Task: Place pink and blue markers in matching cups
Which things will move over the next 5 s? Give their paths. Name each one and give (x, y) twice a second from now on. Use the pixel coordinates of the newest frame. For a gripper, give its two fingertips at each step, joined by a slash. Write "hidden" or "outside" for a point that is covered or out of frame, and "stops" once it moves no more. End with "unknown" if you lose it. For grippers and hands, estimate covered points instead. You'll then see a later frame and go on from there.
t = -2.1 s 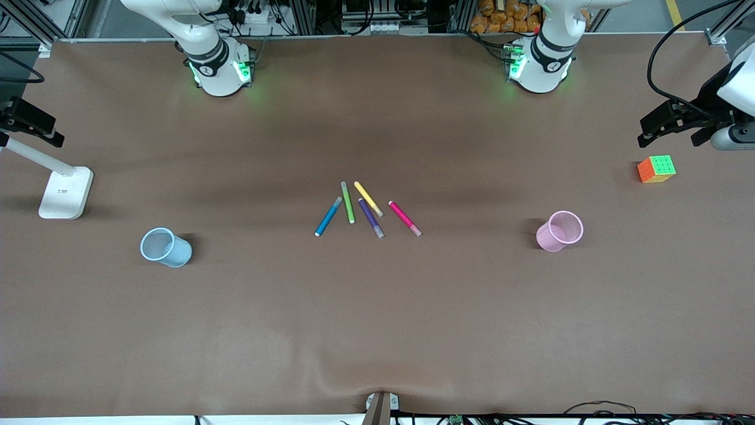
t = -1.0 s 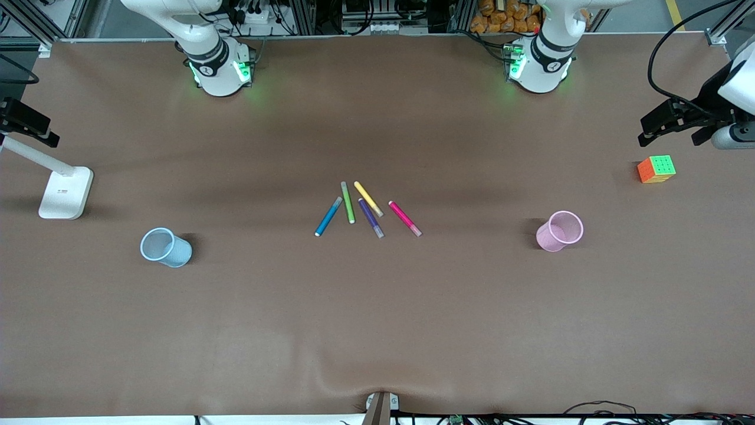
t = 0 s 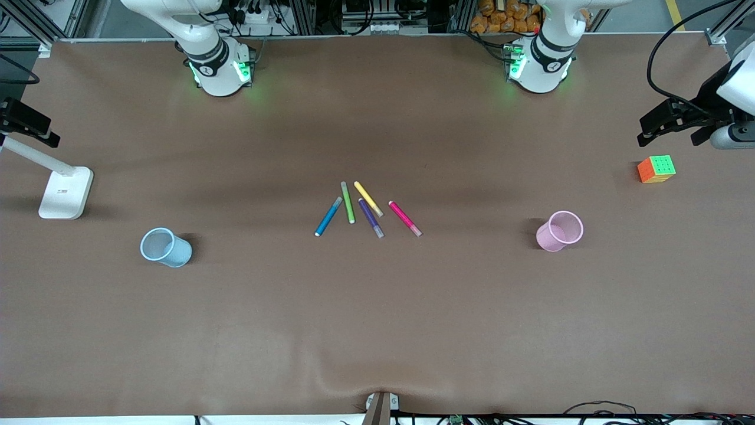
robot's left gripper: (645, 146)/(695, 143) (645, 146)/(695, 143) (644, 146)/(695, 143) (636, 147)/(686, 146) (587, 168)/(633, 166) (537, 194)/(578, 188) (467, 206)/(502, 194) (422, 217)/(449, 200) (405, 228)/(429, 208) (400, 231)/(422, 212) (398, 234)/(419, 214)
robot's right gripper: (6, 142)/(57, 143) (7, 142)/(58, 143) (6, 143)/(57, 144) (7, 143)/(58, 144) (19, 152)/(68, 153) (89, 212)/(131, 210) (131, 241)/(170, 237) (199, 248)/(233, 252) (258, 245)/(291, 251) (293, 238)/(323, 244) (296, 230)/(324, 238)

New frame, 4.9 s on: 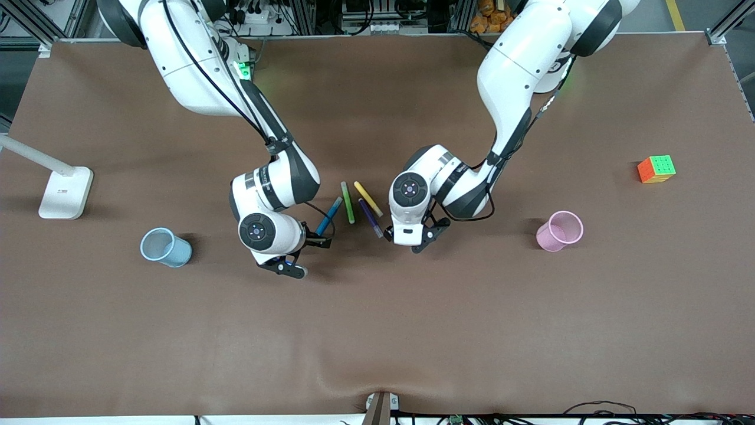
blue marker: (328, 216) (328, 216) (325, 216) (314, 220) (297, 226) (273, 232) (233, 241) (196, 246) (155, 251) (143, 258) (140, 265)
pink marker: hidden hidden (402, 224) (409, 230) (428, 238) (461, 238) (498, 234) hidden hidden (587, 241) (584, 240)
robot's left gripper: (398, 234)/(420, 214) (401, 234)/(414, 221) (406, 230)/(410, 227) (416, 240)/(420, 235) (438, 248)/(442, 243) (474, 249)/(479, 244) (511, 246)/(517, 241) (555, 243)/(561, 238) (586, 245)/(591, 239) (595, 240)/(598, 234) (594, 242)/(596, 236)
robot's right gripper: (295, 232)/(324, 240) (301, 227)/(326, 235) (317, 229)/(323, 231) (306, 236)/(311, 238) (285, 244)/(290, 246) (266, 252)/(271, 254) (222, 263)/(228, 264) (192, 272)/(199, 272) (143, 276)/(150, 275) (134, 281)/(141, 280) (126, 289)/(133, 288)

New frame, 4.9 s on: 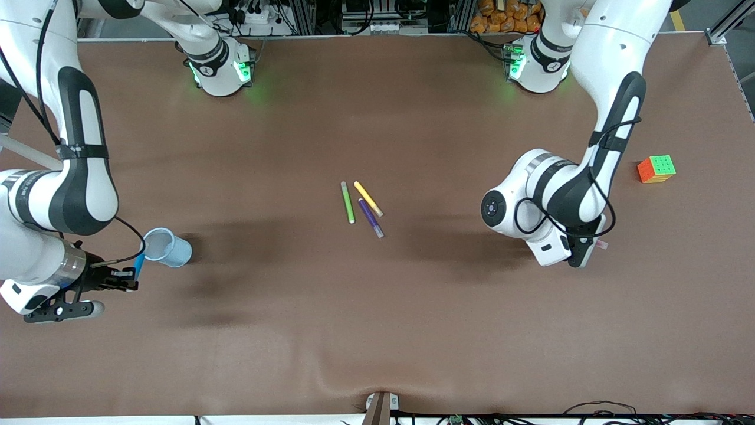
blue marker: (139, 264) (141, 267) (148, 262) (152, 256) (154, 254) (156, 252) stops
pink marker: (586, 241) (579, 237) (576, 236) (571, 235) hidden hidden hidden hidden (567, 229) stops
robot's left gripper: (594, 242)/(597, 236) (587, 239)/(590, 232) (584, 237)/(587, 231) (584, 238)/(587, 230) (583, 242)/(589, 226) (581, 245)/(590, 220) (571, 244)/(583, 214) (556, 238)/(570, 207) (562, 230)/(585, 199) (563, 225)/(596, 200) (599, 209)/(640, 193)
robot's right gripper: (128, 287)/(135, 287) (129, 292)/(136, 292) (137, 289)/(144, 288) (140, 279)/(147, 278) (142, 274)/(149, 273) (146, 273)/(152, 272) (137, 268)/(162, 265) (112, 270)/(148, 264) (90, 261)/(129, 254) (86, 256)/(126, 248) (71, 242)/(113, 235)

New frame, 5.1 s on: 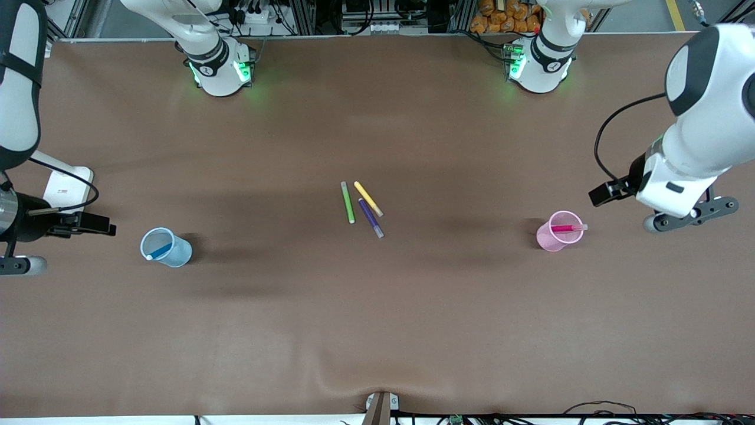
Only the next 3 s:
robot's left gripper: (601, 204)/(645, 191) (628, 183)/(676, 173) (654, 156)/(703, 148) (657, 135)/(706, 127) stops
robot's right gripper: (72, 233)/(113, 230) (46, 186)/(89, 190) (52, 156)/(92, 164) (45, 149)/(86, 158) (41, 144)/(85, 152) (42, 150)/(88, 155) (41, 154)/(87, 154)

